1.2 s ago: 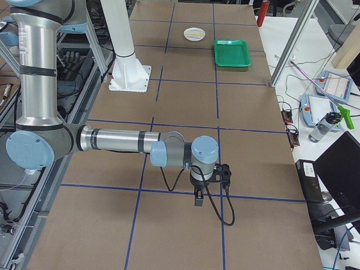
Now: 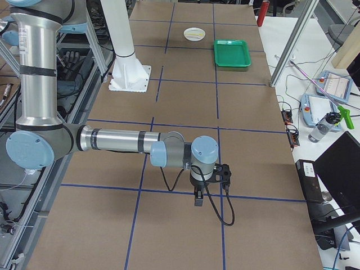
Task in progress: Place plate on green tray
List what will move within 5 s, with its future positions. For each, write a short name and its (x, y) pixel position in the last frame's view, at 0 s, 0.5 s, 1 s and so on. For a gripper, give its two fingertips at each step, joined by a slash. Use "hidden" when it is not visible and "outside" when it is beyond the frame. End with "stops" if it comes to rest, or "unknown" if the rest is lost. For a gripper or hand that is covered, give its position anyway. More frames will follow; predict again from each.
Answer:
white round plate: (195, 34) (195, 34) (195, 34) (195, 34) (198, 34) (204, 35) (219, 42) (234, 49) (235, 52) stops
right gripper: outside (194, 25)/(194, 23) (194, 27)/(194, 26) (194, 29)/(194, 28) (197, 28)/(197, 27) (204, 29)/(203, 28) (217, 35)/(216, 34) (230, 41)/(229, 40) (229, 35)/(229, 34) (226, 27)/(226, 25) outside

